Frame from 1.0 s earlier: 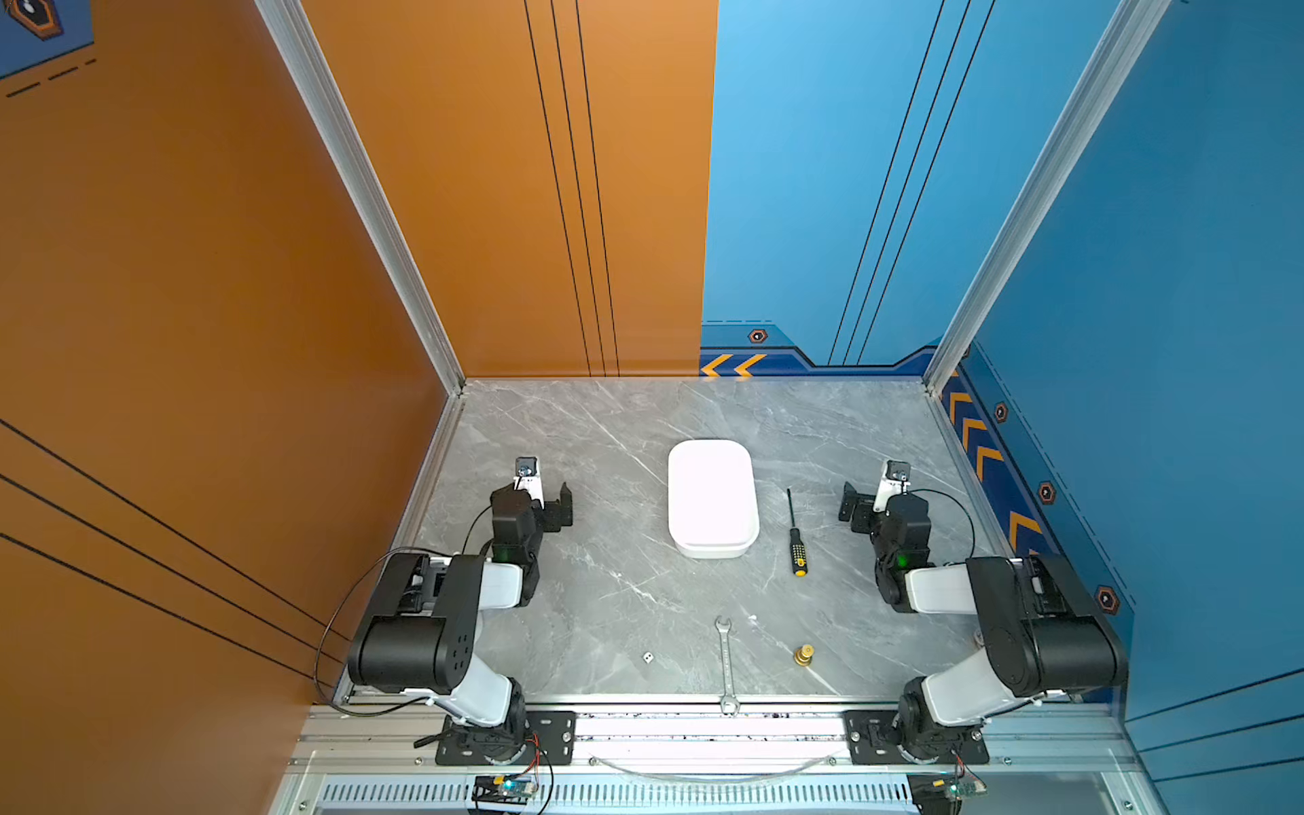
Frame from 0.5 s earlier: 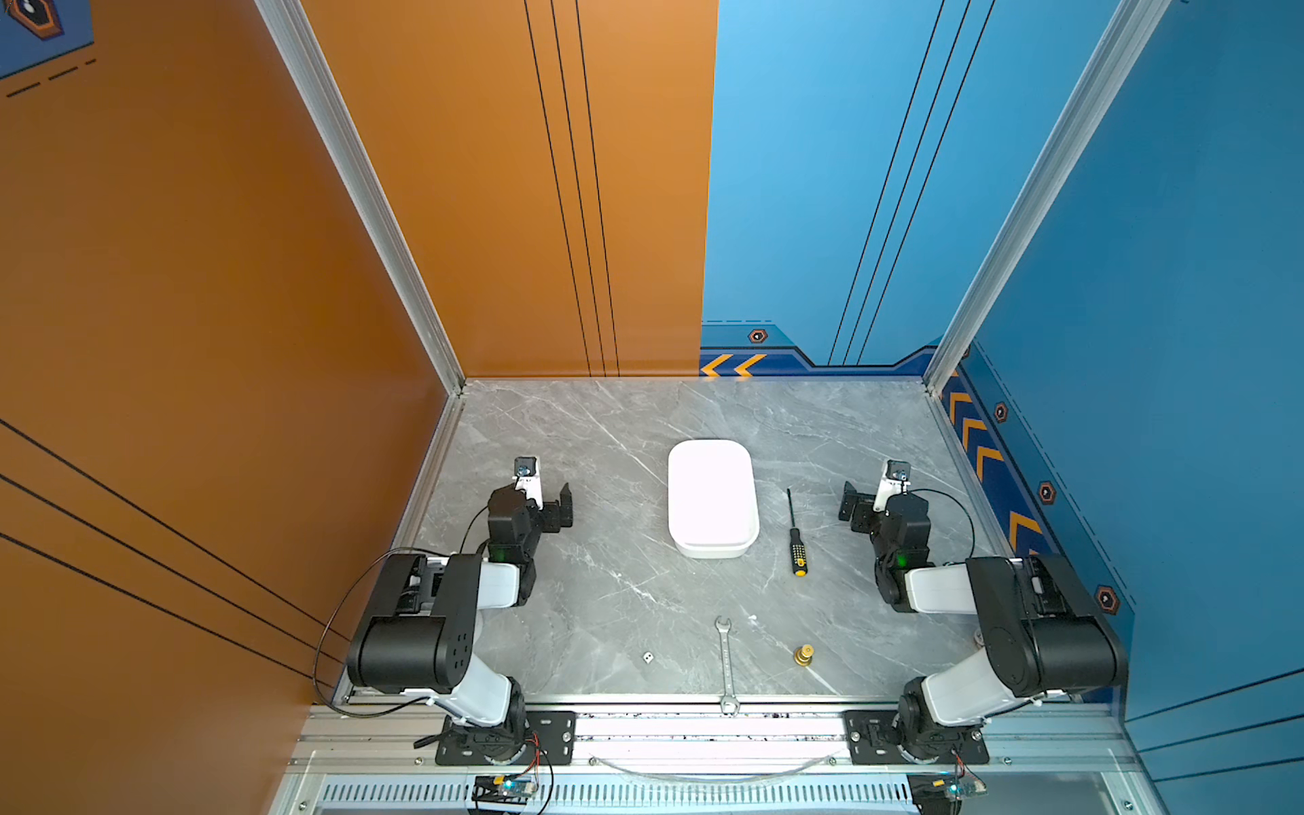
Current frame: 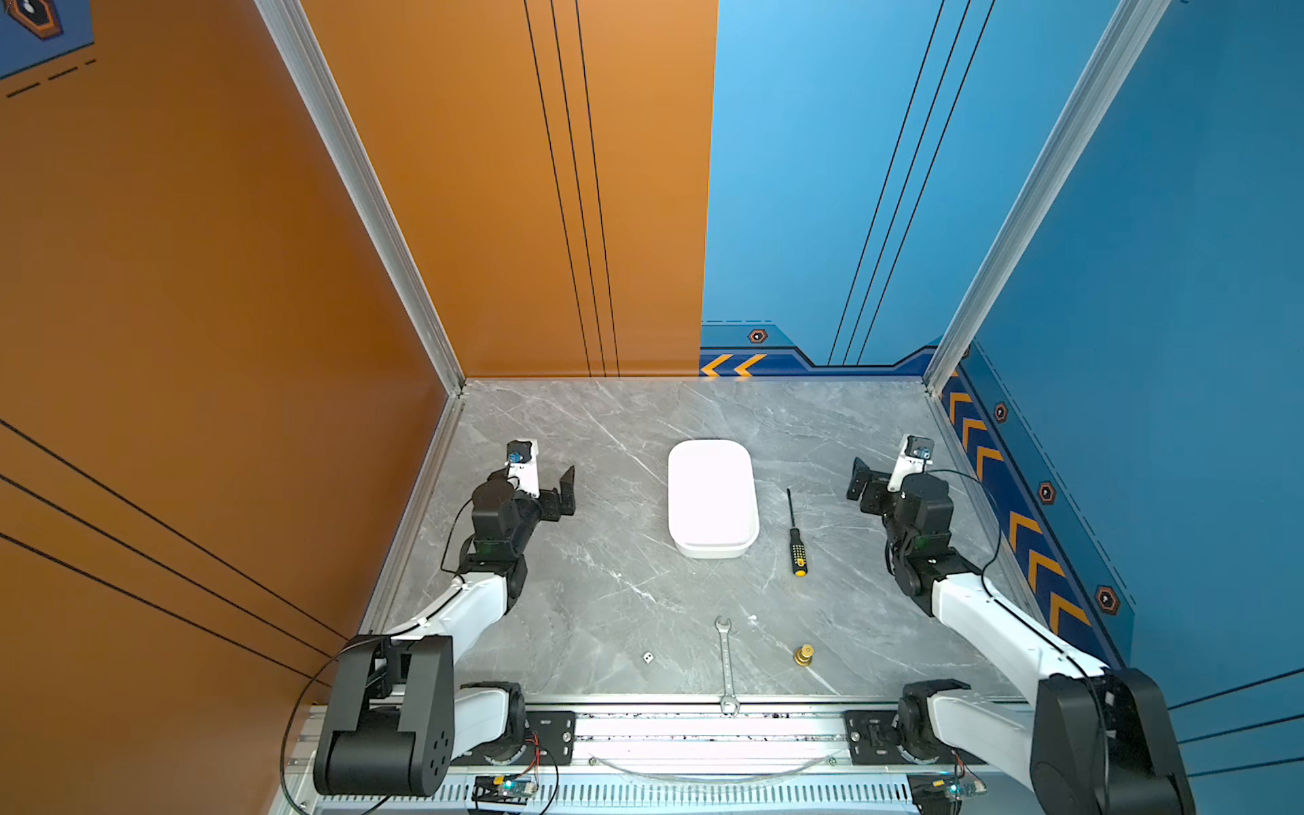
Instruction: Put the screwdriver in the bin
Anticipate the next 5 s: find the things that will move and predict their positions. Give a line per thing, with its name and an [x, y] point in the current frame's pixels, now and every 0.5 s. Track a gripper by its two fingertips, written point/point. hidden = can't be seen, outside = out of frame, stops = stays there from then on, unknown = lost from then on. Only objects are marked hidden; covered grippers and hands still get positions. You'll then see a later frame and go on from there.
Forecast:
black and yellow screwdriver: [795, 538] [795, 538] [795, 538] [795, 538] [794, 538] [788, 533] [756, 463] [720, 468] [711, 489] [711, 498] [711, 501]
left gripper: [570, 479]/[573, 465] [615, 491]/[621, 477] [634, 512]/[644, 496] [644, 518]/[654, 504] stops
right gripper: [852, 473]/[858, 456] [801, 509]/[811, 493] [782, 544]/[790, 526] [778, 556]/[799, 548] [781, 556]/[803, 552] [782, 552]/[799, 548] [750, 489]/[764, 485] [714, 494]/[730, 492] [703, 513]/[719, 511] stops

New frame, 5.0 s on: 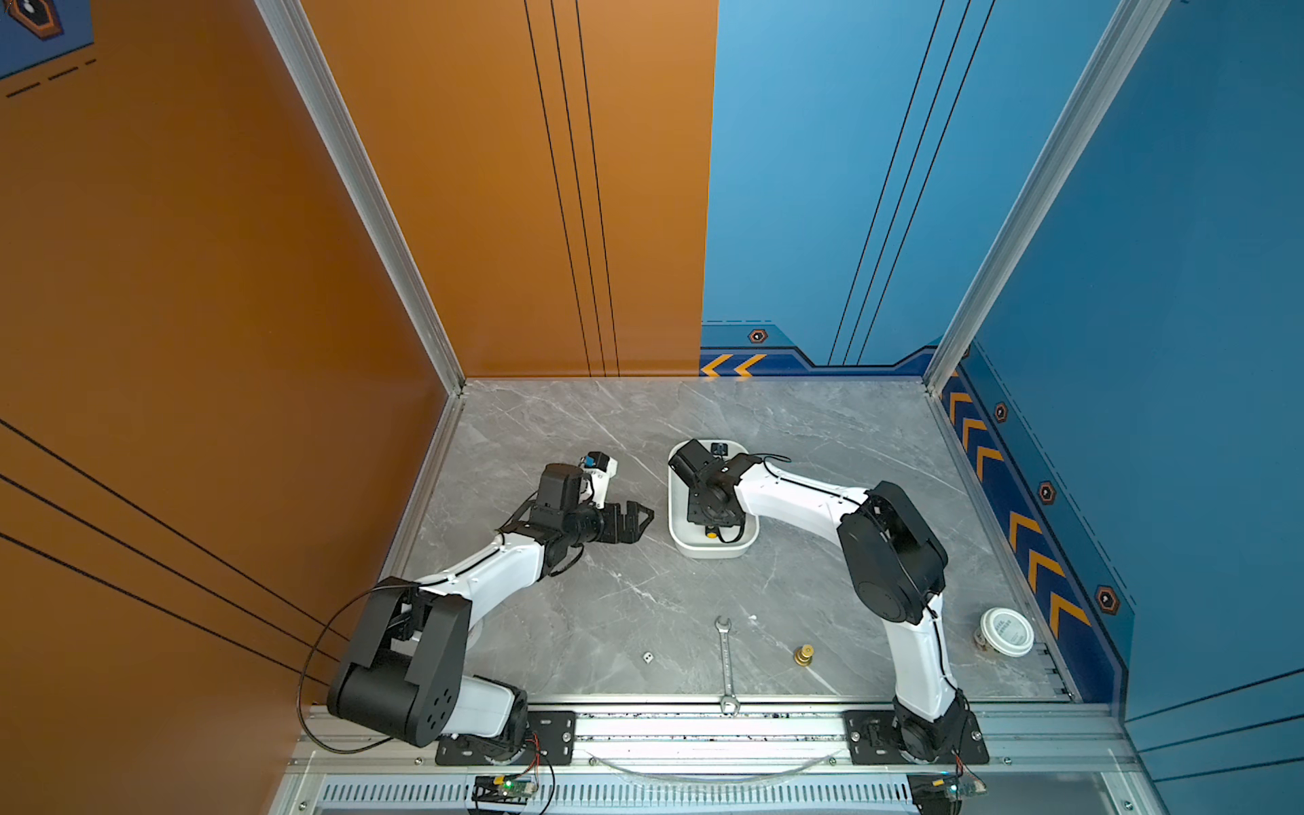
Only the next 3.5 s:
left gripper: [646, 524]/[656, 511] [646, 524]/[656, 511] [644, 528]/[652, 515] [629, 520]/[636, 506] [594, 511]/[598, 495] [577, 507]/[578, 493] stops
right gripper: [703, 522]/[719, 522] [703, 524]/[719, 524] [699, 520]/[725, 520] [743, 491]/[746, 471] [843, 515]/[845, 499] [851, 520]/[855, 506] [846, 510]/[851, 495] [845, 494]/[851, 480]

